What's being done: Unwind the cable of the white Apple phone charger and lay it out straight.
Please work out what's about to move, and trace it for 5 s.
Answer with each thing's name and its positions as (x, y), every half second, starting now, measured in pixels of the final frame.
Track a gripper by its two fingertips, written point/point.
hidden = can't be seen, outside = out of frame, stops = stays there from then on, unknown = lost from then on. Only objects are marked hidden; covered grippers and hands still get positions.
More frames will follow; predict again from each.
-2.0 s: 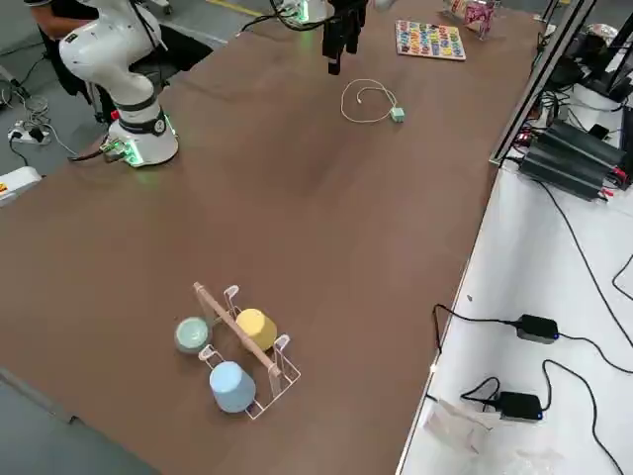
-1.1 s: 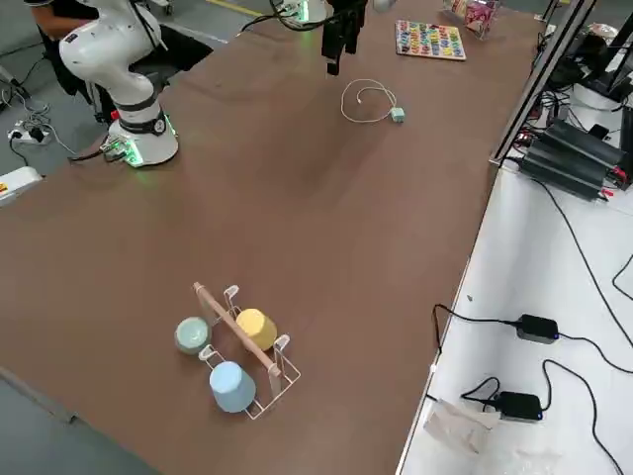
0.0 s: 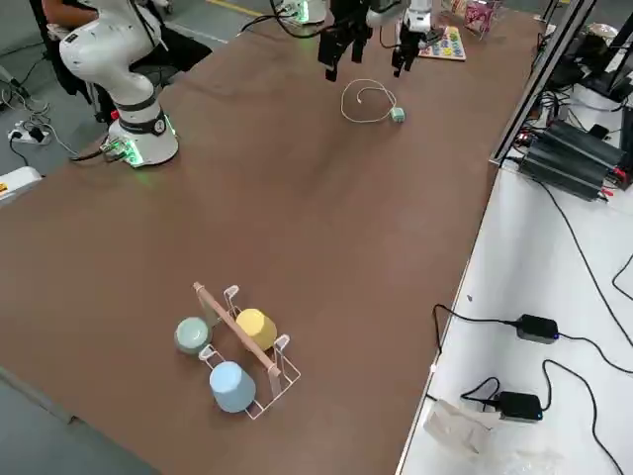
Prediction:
white phone charger with cable: (374, 103) (374, 103) (374, 103) (374, 103) (375, 102) (375, 103) (374, 103) (374, 103) (375, 101) (376, 96) (377, 87)
robot's left gripper: (397, 74)/(407, 69) (392, 87)/(401, 81) (386, 92)/(395, 87) (392, 91)/(400, 85) (395, 90)/(403, 84) (393, 92)/(399, 88) (389, 94)/(396, 90) (390, 95)/(393, 93) (395, 87)/(396, 87) (388, 64)/(388, 63) (384, 38)/(385, 37)
robot's right gripper: (332, 79)/(355, 63) (333, 77)/(364, 65) (332, 77)/(366, 68) (337, 81)/(369, 73) (349, 89)/(378, 82) (350, 91)/(380, 84) (350, 91)/(379, 84) (350, 91)/(379, 84) (350, 91)/(380, 85) (358, 93)/(388, 88) (365, 101)/(394, 99)

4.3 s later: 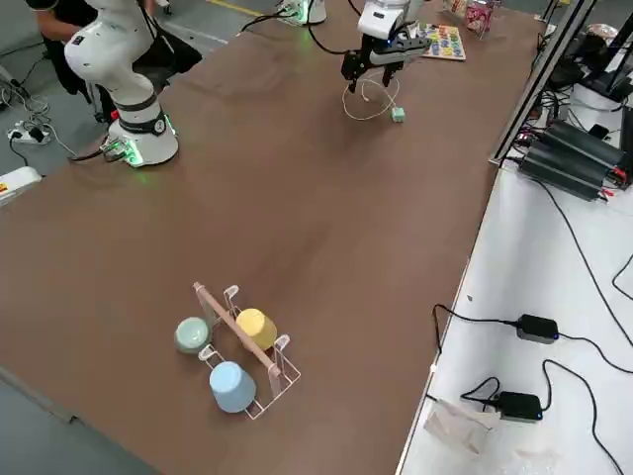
white phone charger with cable: (375, 100) (377, 90) (374, 84) (370, 80) (366, 75) (364, 77) (363, 78) (361, 79) stops
robot's left gripper: (391, 75)/(391, 75) (389, 44)/(389, 43) (372, 30)/(372, 30) (361, 27)/(361, 26) (350, 19)/(351, 18) outside outside outside outside outside outside
robot's right gripper: (353, 90)/(383, 85) (362, 100)/(391, 98) (368, 96)/(396, 95) (369, 98)/(397, 96) (376, 100)/(403, 98) (380, 99)/(405, 96) (386, 103)/(409, 98) (384, 108)/(406, 101) (384, 108)/(405, 101) stops

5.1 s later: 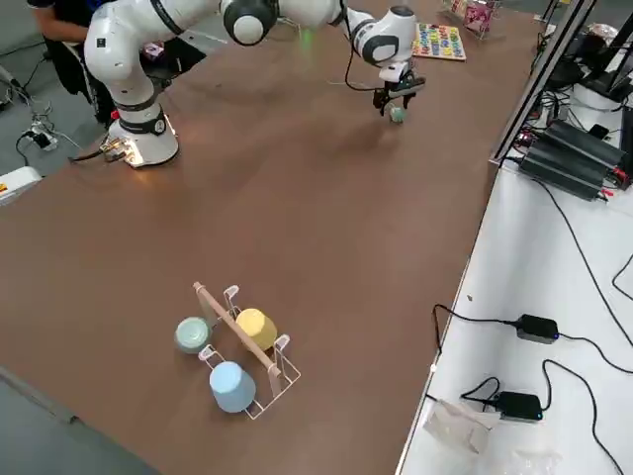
white phone charger with cable: (356, 80) (356, 80) (355, 81) (354, 81) (352, 82) (356, 84) (360, 86) (365, 88) (369, 93) (373, 98) (376, 102)
robot's right gripper: (383, 114)/(404, 108) (383, 116)/(404, 109) (384, 117)/(404, 111) (385, 118)/(402, 113) (388, 120)/(399, 117) (388, 121)/(398, 117) (397, 121)/(406, 116) (413, 123)/(421, 116) (428, 130)/(435, 121) (432, 133)/(438, 124) (426, 140)/(432, 131)

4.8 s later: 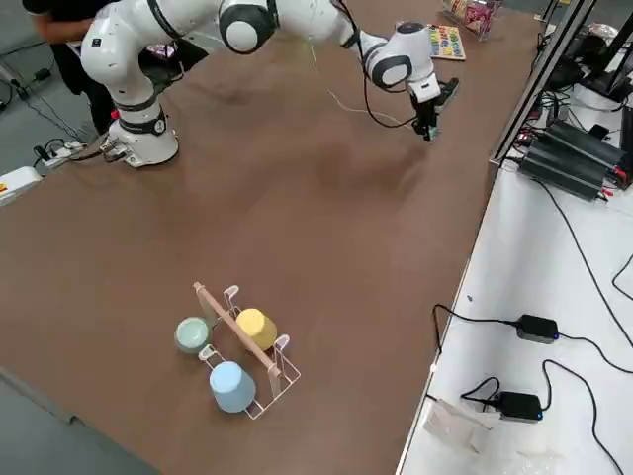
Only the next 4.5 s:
white phone charger with cable: (376, 101) (376, 103) (376, 105) (372, 107) (368, 109) stops
robot's right gripper: (428, 138)/(434, 129) (425, 141)/(434, 128) (426, 141)/(438, 124) (428, 144)/(441, 127) (429, 153)/(440, 135) (435, 156)/(437, 134) (385, 159)/(388, 132) (351, 107)/(364, 85) (321, 78)/(342, 61) (318, 81)/(341, 63)

